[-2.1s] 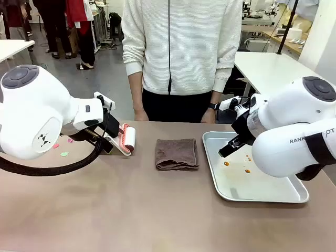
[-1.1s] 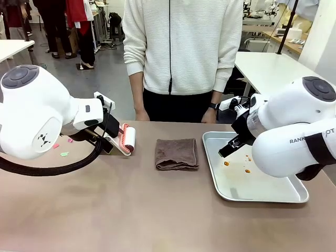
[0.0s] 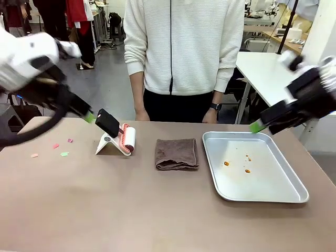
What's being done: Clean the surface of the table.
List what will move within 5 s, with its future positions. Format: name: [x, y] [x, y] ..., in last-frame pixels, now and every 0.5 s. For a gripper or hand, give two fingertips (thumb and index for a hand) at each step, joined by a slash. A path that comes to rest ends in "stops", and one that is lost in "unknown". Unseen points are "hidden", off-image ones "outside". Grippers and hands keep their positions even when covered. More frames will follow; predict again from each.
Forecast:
robot's left gripper: [90, 120]/[66, 114] outside outside outside outside outside outside [57, 67]/[47, 80] [89, 101]/[75, 109] [96, 108]/[82, 116] [98, 111]/[84, 120]
robot's right gripper: [272, 130]/[254, 127] outside outside outside outside outside [303, 111]/[296, 90] [240, 129]/[221, 120] [205, 146]/[184, 140] [201, 149]/[180, 142] [204, 148]/[182, 146]

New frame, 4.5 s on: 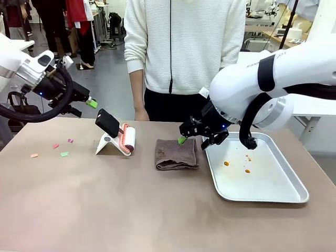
robot's left gripper: [96, 108]/[82, 116] [98, 111]/[84, 120] [101, 115]/[87, 125] [110, 109]/[97, 121] [112, 116]/[99, 126] [112, 115]/[99, 125] [112, 117]/[100, 125] [109, 122]/[107, 123] [107, 122]/[103, 124] [106, 122]/[103, 124] [102, 112]/[100, 115]
robot's right gripper: [201, 149]/[180, 142] [204, 148]/[182, 146] [201, 145]/[180, 142] [197, 152]/[175, 149] [197, 152]/[176, 149] [197, 155]/[176, 151] [191, 157]/[181, 155] [188, 156]/[185, 156] [187, 156]/[185, 156] [186, 156]/[185, 156] [189, 145]/[188, 145]

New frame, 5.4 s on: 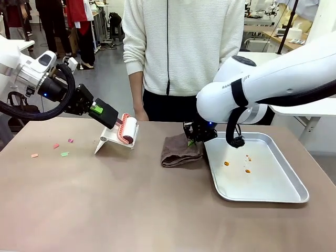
lint roller with black handle: [115, 121] [118, 128] [120, 125] [99, 115] [79, 105] [59, 95] [36, 99] [14, 103] [1, 106] stops
folded brown cloth: [182, 150] [181, 152] [181, 153] [185, 141] [189, 129] [193, 117] [241, 119] [290, 122] [319, 123] stops
hand on the left: [147, 126]/[142, 132] [147, 126]/[142, 132] [147, 126]/[142, 132] [147, 126]/[142, 132] [147, 126]/[142, 132] [147, 126]/[142, 132] [147, 126]/[142, 132] [147, 126]/[142, 132] [147, 125]/[142, 132] [146, 125]/[142, 131] [120, 111]/[107, 117]
robot's left gripper: [102, 113]/[100, 116] [107, 120]/[104, 122] [110, 116]/[106, 118] [108, 99]/[106, 103] [94, 102]/[93, 106] [39, 86]/[40, 91] outside outside outside stops
robot's right gripper: [191, 146]/[189, 145] [191, 148]/[189, 148] [191, 150]/[189, 149] [191, 151]/[189, 151] [188, 139]/[187, 139] [201, 108]/[200, 107] [267, 99]/[267, 97] outside outside stops

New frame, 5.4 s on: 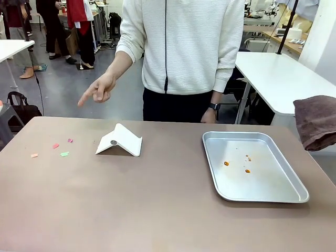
lint roller with black handle: [1, 106] [2, 117] [3, 129] [7, 146] [9, 155] [12, 157] [17, 154] [37, 147] [43, 138] [46, 127] [44, 113]
pink paper scrap: [56, 146] [56, 146] [56, 146] [56, 146] [56, 146] [56, 146] [56, 146] hidden hidden hidden [64, 102]
hand on the left: [99, 100]/[79, 106] [99, 103]/[80, 109] [100, 105]/[81, 112] [98, 105]/[80, 112] [97, 105]/[79, 112] [97, 106]/[79, 114] [110, 103]/[95, 109] [128, 122]/[121, 128] [131, 125]/[127, 132] stops
hand on the right: [202, 128]/[205, 134] [202, 128]/[205, 134] [202, 128]/[205, 134] [200, 127]/[204, 134] [200, 127]/[203, 133] [199, 127]/[203, 133] [196, 127]/[200, 133] stops
robot's left gripper: outside outside outside outside outside outside outside [14, 147]/[11, 152] [42, 140]/[39, 144] [48, 138]/[45, 142] [25, 112]/[24, 117]

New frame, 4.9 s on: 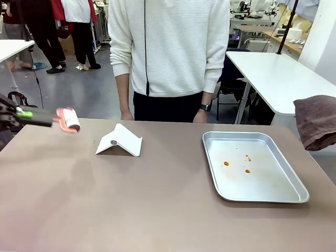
lint roller with black handle: [48, 119] [20, 117] [7, 134] stops
folded brown cloth: [320, 122] [320, 122] [320, 122] [320, 122] [320, 122] [315, 121] [303, 132] [292, 146] [281, 153] [264, 156] [247, 160]
pink paper scrap: [69, 109] [32, 102] [9, 118] stops
hand on the left: [131, 125]/[127, 132] [144, 126]/[140, 133] [148, 127]/[144, 133] stops
hand on the right: [193, 129]/[196, 135] [202, 128]/[206, 134] stops
robot's left gripper: [35, 121]/[33, 126] outside outside outside stops
robot's right gripper: outside outside outside outside outside outside [311, 114]/[310, 113] [301, 140]/[300, 139] [283, 145]/[282, 144] [255, 155]/[254, 154] [237, 159]/[235, 158]

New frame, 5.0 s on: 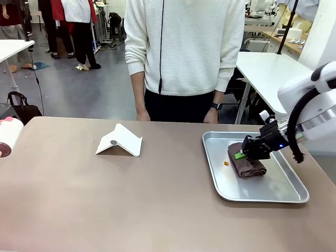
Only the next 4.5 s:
folded brown cloth: [247, 160] [232, 162] [232, 160] [240, 147] [249, 132] [283, 128] [317, 124] [311, 129] [294, 135] [277, 142]
robot's right gripper: [237, 159]/[235, 158] [221, 162]/[220, 161] [226, 160]/[225, 160] [246, 157]/[245, 156] [256, 129]/[255, 128] [299, 98]/[300, 96] outside outside outside [284, 134]/[284, 133]

